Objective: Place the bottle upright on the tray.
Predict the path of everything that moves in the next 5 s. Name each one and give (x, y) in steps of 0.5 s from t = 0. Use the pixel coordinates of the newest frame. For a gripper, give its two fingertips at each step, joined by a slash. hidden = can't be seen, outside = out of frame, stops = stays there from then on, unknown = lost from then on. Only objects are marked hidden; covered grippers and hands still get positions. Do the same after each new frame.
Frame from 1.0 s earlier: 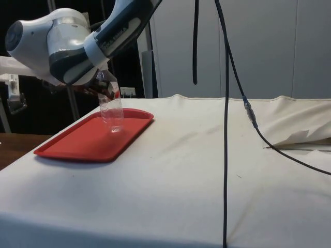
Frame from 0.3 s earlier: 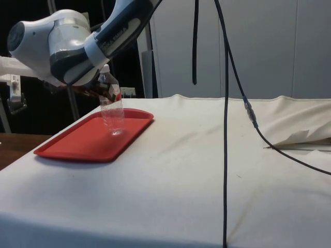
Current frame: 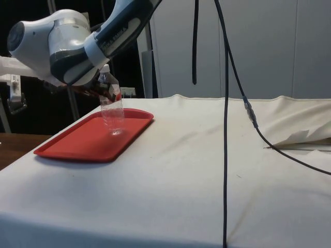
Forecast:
black robot gripper: (113, 99)/(116, 93) (117, 99)/(120, 92) (117, 99)/(120, 92) (114, 92)/(118, 86) (111, 86)/(117, 80) (107, 76)/(114, 71) (102, 66)/(112, 61) (97, 60)/(111, 54) (93, 55)/(111, 50) (90, 51)/(111, 46) (89, 45)/(110, 39)

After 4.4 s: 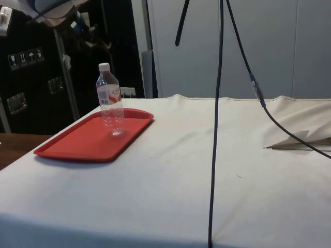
black robot gripper: (90, 52)/(111, 47) (90, 46)/(110, 40) (89, 41)/(109, 33) (88, 36)/(109, 26) (89, 31)/(110, 20) (89, 30)/(110, 20) (89, 28)/(109, 18) (88, 26)/(109, 16) (89, 25)/(110, 16) (90, 26)/(113, 18) (93, 32)/(115, 25)

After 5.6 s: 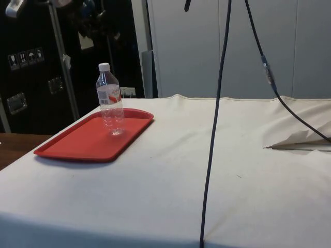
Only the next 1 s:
black robot gripper: (96, 43)/(118, 37) (95, 48)/(116, 41) (94, 51)/(115, 44)

